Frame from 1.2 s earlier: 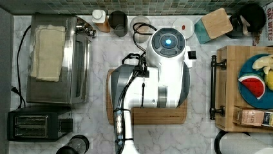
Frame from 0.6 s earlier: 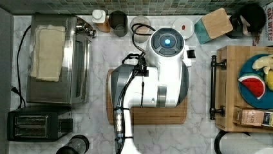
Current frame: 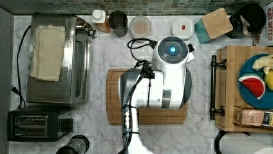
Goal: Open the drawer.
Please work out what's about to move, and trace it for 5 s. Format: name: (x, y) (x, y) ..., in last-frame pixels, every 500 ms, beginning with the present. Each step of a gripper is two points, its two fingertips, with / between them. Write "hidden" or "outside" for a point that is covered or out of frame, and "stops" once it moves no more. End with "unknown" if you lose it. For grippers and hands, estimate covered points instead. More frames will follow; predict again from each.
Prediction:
wooden drawer with black handle: (242, 88) (242, 88) (242, 88) (242, 88) (242, 88) (242, 88) (242, 88) (242, 88) (242, 88) (242, 88) (237, 88)
robot gripper: (163, 69)/(180, 60) (175, 74)/(190, 62) (194, 77)/(208, 66) (214, 81)/(226, 70) (216, 83)/(228, 71) (215, 83)/(227, 73) (213, 86)/(224, 76) (211, 88)/(222, 79) (209, 91)/(220, 82) (210, 89)/(217, 84) (204, 89)/(210, 84)

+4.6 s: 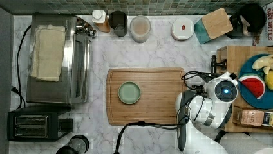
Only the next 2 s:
wooden drawer with black handle: (242, 88) (235, 88) (220, 88) (207, 87) (199, 87)
robot gripper: (211, 89)/(217, 85) (203, 89)/(209, 84) (186, 86)/(192, 82) (172, 85)/(178, 81) (163, 84)/(169, 80)

